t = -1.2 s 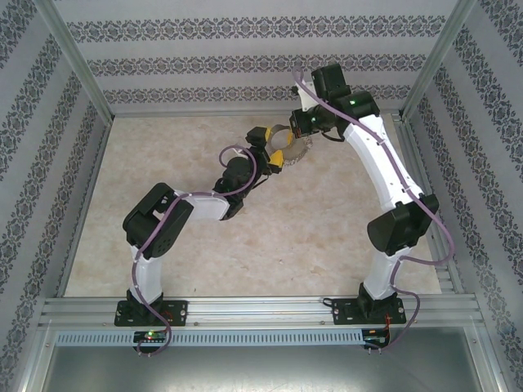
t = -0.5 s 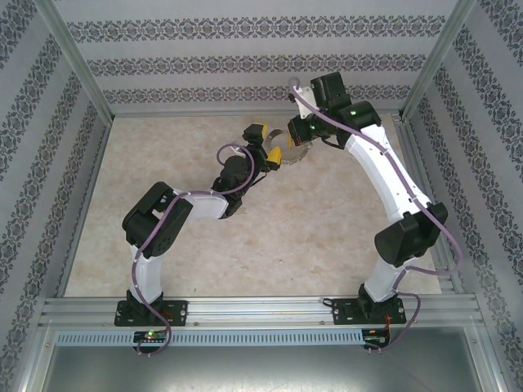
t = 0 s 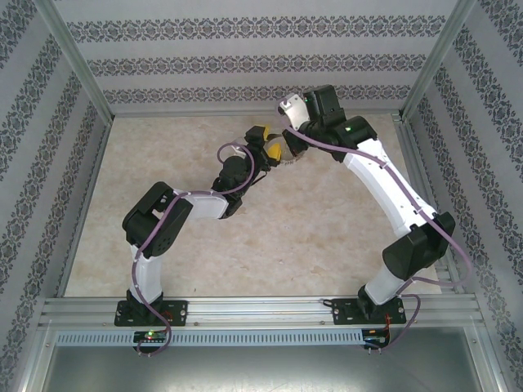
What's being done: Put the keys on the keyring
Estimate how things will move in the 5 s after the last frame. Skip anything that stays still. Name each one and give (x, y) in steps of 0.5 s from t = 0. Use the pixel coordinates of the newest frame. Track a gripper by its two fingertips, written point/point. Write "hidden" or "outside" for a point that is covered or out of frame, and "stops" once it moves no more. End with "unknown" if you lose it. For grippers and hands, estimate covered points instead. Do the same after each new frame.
metal plate with keyrings: (286, 148) (281, 136) (275, 121) (276, 105) (278, 91) (279, 78) (285, 74) (295, 89) (296, 101) (309, 139) (322, 176)
key with yellow tag: (292, 145) (289, 143) (294, 139) (294, 131) (288, 128) (282, 124) (279, 120) (287, 132) (286, 139) (302, 175) (318, 210)
robot's left gripper: (276, 142)/(267, 126) (275, 135)/(270, 128) (274, 130)/(274, 130) (271, 116)/(271, 116) (268, 94)/(268, 94) (263, 82)/(263, 82) (267, 88)/(267, 88) (276, 102)/(276, 102) (276, 110)/(276, 110) (288, 152)/(288, 153) (309, 191)/(309, 191)
robot's right gripper: (288, 134)/(288, 134) (293, 131)/(293, 131) (295, 128)/(295, 128) (297, 129)/(307, 125) (329, 118)/(342, 119) (323, 139)/(335, 142) (322, 144)/(333, 148) (325, 146)/(336, 150) (333, 144)/(344, 148) (361, 147)/(372, 155) (384, 158)/(395, 169)

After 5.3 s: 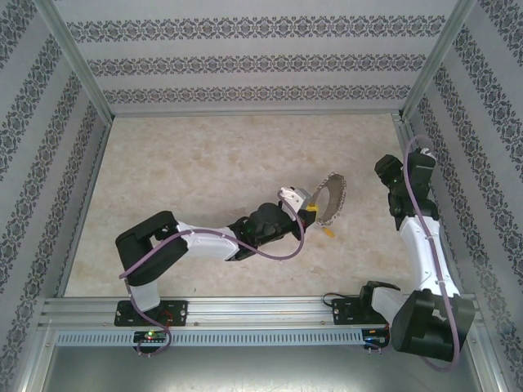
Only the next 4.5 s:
metal plate with keyrings: (329, 198) (312, 189) (302, 179) (293, 170) (284, 164) (277, 166) stops
key with yellow tag: (328, 231) (305, 219) (299, 213) (295, 207) (293, 199) (290, 193) (287, 192) stops
robot's left gripper: (316, 207)/(317, 207) (304, 201)/(304, 201) (294, 188)/(294, 188) (285, 179)/(285, 179) (277, 172)/(278, 172) (257, 169)/(266, 165) (241, 170)/(254, 156) (220, 153)/(242, 140) (161, 158)/(194, 156) (141, 187)/(172, 184)
robot's right gripper: (386, 161)/(397, 172) (371, 170)/(381, 180) (336, 185)/(347, 193) (313, 201)/(325, 207) (307, 206)/(319, 211) (306, 201)/(317, 206) (307, 194)/(320, 200) (326, 175)/(349, 185) (361, 164)/(389, 174) (348, 178)/(375, 182)

